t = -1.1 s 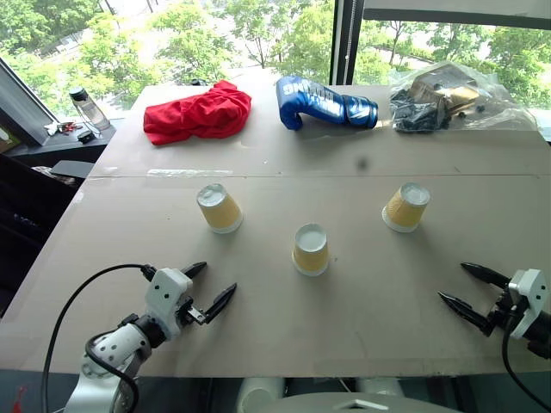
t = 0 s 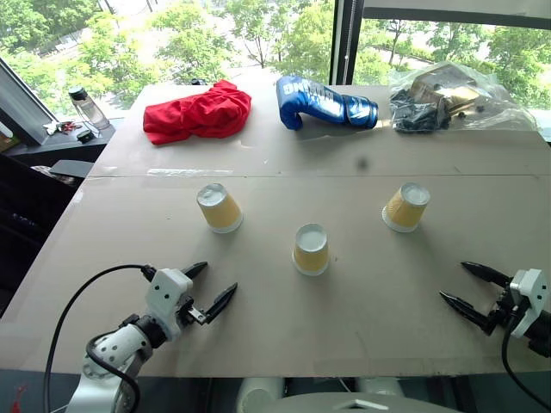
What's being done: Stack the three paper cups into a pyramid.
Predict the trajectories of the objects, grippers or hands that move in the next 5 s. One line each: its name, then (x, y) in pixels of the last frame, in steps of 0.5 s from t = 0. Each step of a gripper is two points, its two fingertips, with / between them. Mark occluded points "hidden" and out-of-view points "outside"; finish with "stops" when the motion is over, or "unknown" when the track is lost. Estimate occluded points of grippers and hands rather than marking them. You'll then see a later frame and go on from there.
yellow paper cup: (310, 250) (307, 249) (303, 247) (302, 232) (308, 212) (315, 209) stops
yellow paper cup: (405, 207) (403, 205) (401, 204) (399, 203) (399, 203) (399, 203) (398, 203) (396, 202) (395, 202) (379, 202) (351, 203)
left gripper: (208, 262)/(238, 283) (220, 232)/(239, 271) (219, 226)/(232, 274) (221, 219)/(237, 267) (231, 206)/(251, 248) (244, 198)/(265, 236) (265, 191)/(282, 232) (277, 188)/(291, 230) (274, 191)/(289, 232) (267, 195)/(282, 235) (251, 197)/(270, 236)
right gripper: (461, 262)/(439, 292) (369, 232)/(354, 270) (313, 218)/(299, 260) (306, 206)/(290, 239) (316, 188)/(296, 208) (326, 179)/(303, 203) (391, 171)/(357, 191) (424, 175)/(386, 187) (414, 182)/(381, 191) (394, 181)/(367, 191) (365, 180)/(340, 195)

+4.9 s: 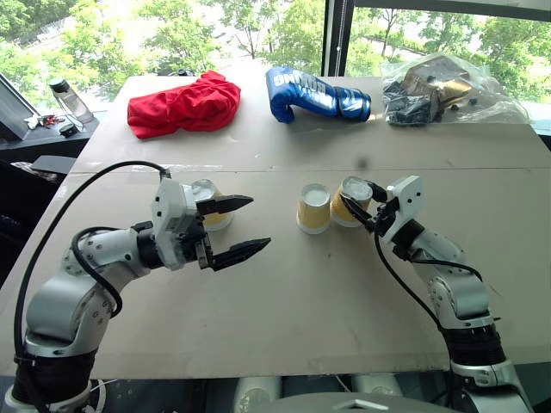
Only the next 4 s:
yellow paper cup: (209, 206) (209, 206) (209, 206) (211, 205) (211, 205) (211, 202) (303, 145) (344, 174) (340, 176)
left gripper: (254, 200)/(271, 239) (241, 188)/(266, 222) (229, 176)/(261, 205) (167, 182)/(215, 186) (182, 187)/(224, 192) (189, 186)/(221, 191) (290, 120)/(315, 142) (337, 144)/(356, 171) (334, 147)/(352, 174)
right gripper: (364, 181)/(339, 194) (368, 177)/(343, 198) (371, 174)/(346, 203) (381, 189)/(370, 233) (381, 188)/(367, 232) (381, 192)/(366, 235) (415, 194)/(398, 232) (417, 199)/(395, 237) (424, 182)/(399, 218)

